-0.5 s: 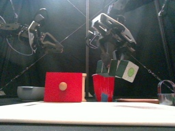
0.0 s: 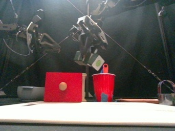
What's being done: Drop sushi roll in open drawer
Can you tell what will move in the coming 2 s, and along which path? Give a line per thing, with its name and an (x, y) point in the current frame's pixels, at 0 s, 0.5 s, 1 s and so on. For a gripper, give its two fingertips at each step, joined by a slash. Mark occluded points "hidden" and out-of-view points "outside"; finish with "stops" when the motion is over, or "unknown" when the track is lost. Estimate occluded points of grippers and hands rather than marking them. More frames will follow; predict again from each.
green toy sushi roll: (89, 60) (71, 62) (69, 67) (70, 68) (71, 69)
left gripper: (60, 51)/(60, 48) (54, 53)/(55, 50) (53, 54)/(54, 51) stops
right gripper: (84, 58)/(91, 58) (66, 60)/(72, 60) (65, 66)/(70, 65) (66, 67)/(72, 66) (67, 68)/(72, 66)

